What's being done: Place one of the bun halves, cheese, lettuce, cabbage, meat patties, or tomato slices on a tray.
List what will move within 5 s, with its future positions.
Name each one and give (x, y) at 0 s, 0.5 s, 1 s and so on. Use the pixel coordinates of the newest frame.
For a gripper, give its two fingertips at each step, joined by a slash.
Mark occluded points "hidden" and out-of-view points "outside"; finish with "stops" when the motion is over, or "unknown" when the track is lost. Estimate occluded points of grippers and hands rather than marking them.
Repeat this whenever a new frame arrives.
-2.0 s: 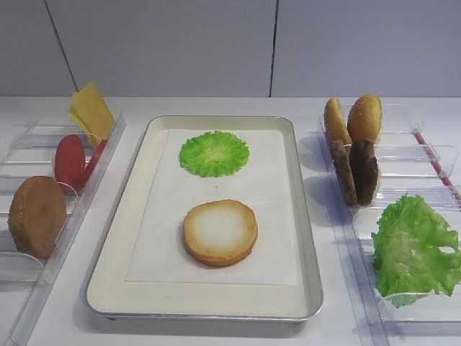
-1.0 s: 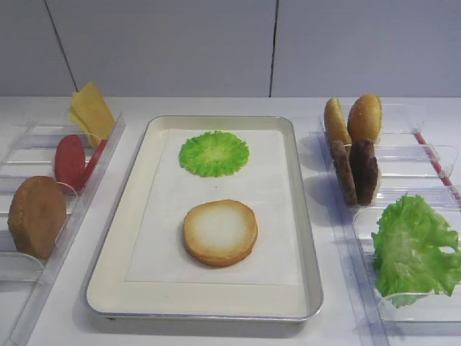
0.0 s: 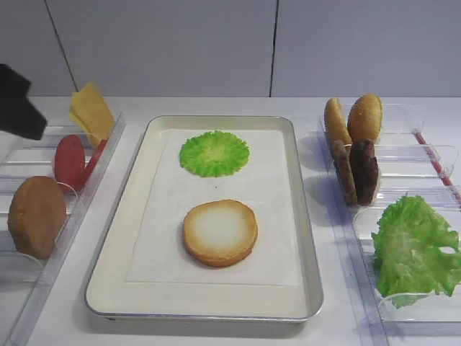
red tomato slice: (91, 165) (91, 165) (91, 165) (95, 152) (105, 123) (123, 114) (173, 188) (199, 207) (216, 210) (219, 213) (219, 217)
robot's left gripper: (1, 129)/(35, 131) (69, 139)/(99, 142) (83, 152)/(110, 155) (91, 161)/(97, 163) (89, 135)/(92, 136) (122, 101)/(126, 101) (165, 205)/(168, 204) (209, 187)/(211, 185) (212, 208)/(214, 206) (215, 217)/(217, 215) (213, 216)/(216, 213)

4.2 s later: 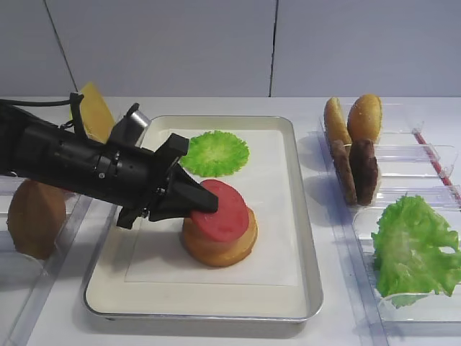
red tomato slice: (219, 211) (219, 215) (218, 218) (218, 222) (218, 224) (217, 226) (218, 227) (221, 227) stops
robot's left gripper: (214, 210)/(216, 207) (215, 217)/(217, 215) (210, 218)/(218, 209) (210, 227)/(219, 214) (203, 232)/(215, 220) (192, 238)/(205, 226) (194, 242)/(207, 231) (195, 241)/(209, 230) (168, 238)/(185, 229) (137, 203)/(155, 198) (45, 159)/(67, 161)

